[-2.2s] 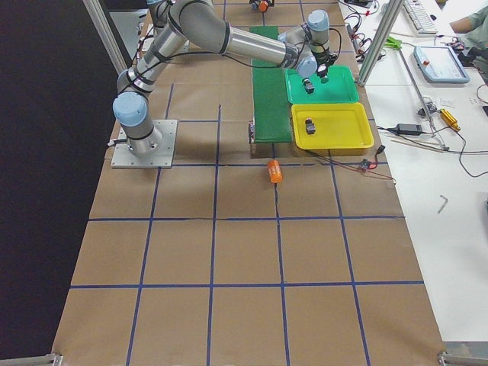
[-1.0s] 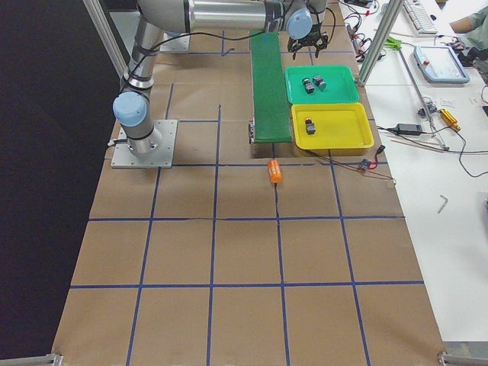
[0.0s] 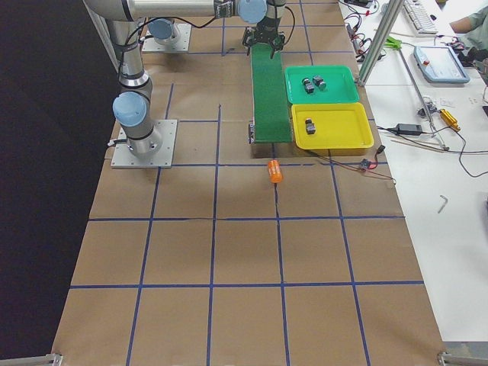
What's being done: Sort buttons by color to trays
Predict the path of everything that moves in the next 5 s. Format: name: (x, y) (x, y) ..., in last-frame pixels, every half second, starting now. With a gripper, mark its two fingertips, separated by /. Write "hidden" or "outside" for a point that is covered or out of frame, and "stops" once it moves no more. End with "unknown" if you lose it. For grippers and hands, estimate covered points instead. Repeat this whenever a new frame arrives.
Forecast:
orange cylinder: hidden hidden hidden hidden hidden hidden (266, 59) (267, 65) (268, 72) (269, 79) (269, 86)
robot's left gripper: (267, 33)/(257, 33) (267, 38)/(257, 37) (270, 36)/(255, 36) (272, 30)/(257, 30) (271, 10)/(257, 11) (268, 1)/(254, 2) (264, 3)/(250, 1) (260, 8)/(247, 5) (258, 10)/(248, 7) (257, 8)/(251, 7) (263, 9)/(256, 8)
robot's right gripper: (248, 55)/(270, 58) (246, 61)/(267, 63) (248, 61)/(270, 63) (250, 62)/(271, 63) (249, 63)/(270, 64) (248, 64)/(269, 65) (249, 65)/(270, 66) (251, 65)/(272, 65) (252, 67)/(273, 68) stops

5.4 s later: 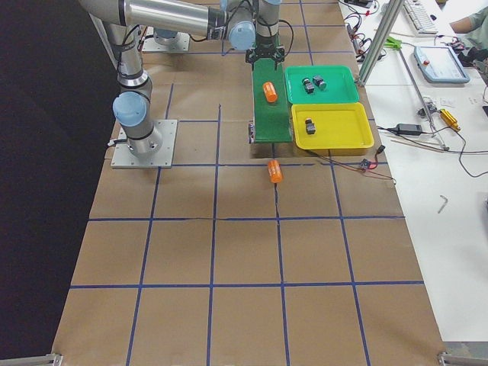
orange cylinder: (270, 92) (271, 99) (271, 107) (272, 116) (273, 125) (275, 136) (284, 155) (290, 161) (295, 158) stops
yellow push button: hidden hidden hidden hidden hidden hidden (265, 61) (265, 65) (265, 71) (266, 77) (266, 83)
robot's left gripper: (266, 18)/(260, 18) (265, 31)/(258, 31) (269, 30)/(255, 29) (265, 18)/(251, 21) (257, 2)/(248, 10) outside/(250, 0) outside/(249, 1) stops
robot's right gripper: (253, 70)/(274, 69) (253, 70)/(274, 69) (253, 70)/(274, 69) (253, 70)/(274, 69) (253, 70)/(274, 70) (253, 70)/(274, 70) (253, 70)/(274, 70) (253, 71)/(274, 70) (258, 73)/(278, 72) (262, 74)/(281, 74) (261, 79)/(280, 80)

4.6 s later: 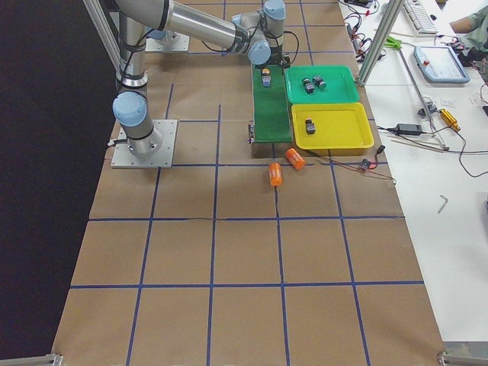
yellow push button: (266, 78) (266, 84) (271, 89) (276, 95) (286, 101) (312, 108) (332, 116) (333, 124) stops
robot's right gripper: (262, 75)/(281, 75) (261, 80)/(280, 81) (262, 92)/(278, 92) (268, 100)/(276, 99) (282, 98)/(291, 97) (316, 99)/(325, 96) (328, 117)/(337, 114) (322, 107)/(343, 103) (293, 74)/(314, 81) (276, 50)/(284, 65) (261, 42)/(260, 57)

